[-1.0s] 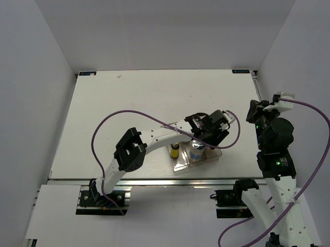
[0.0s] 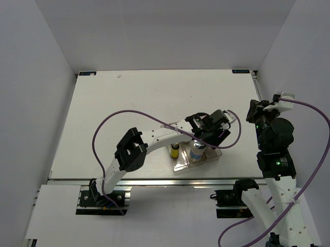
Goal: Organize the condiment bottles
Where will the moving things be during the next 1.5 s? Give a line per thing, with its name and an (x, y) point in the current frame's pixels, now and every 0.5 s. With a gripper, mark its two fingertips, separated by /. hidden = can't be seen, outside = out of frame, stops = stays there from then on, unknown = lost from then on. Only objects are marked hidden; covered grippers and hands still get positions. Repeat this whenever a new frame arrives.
robot's left gripper: (207, 135)/(216, 145) (206, 136)/(216, 146) (206, 132)/(216, 142) (200, 116)/(201, 117)
robot's right gripper: (252, 99)/(253, 100) (252, 99)/(253, 100) (252, 99)/(253, 100) (245, 99)/(253, 100)

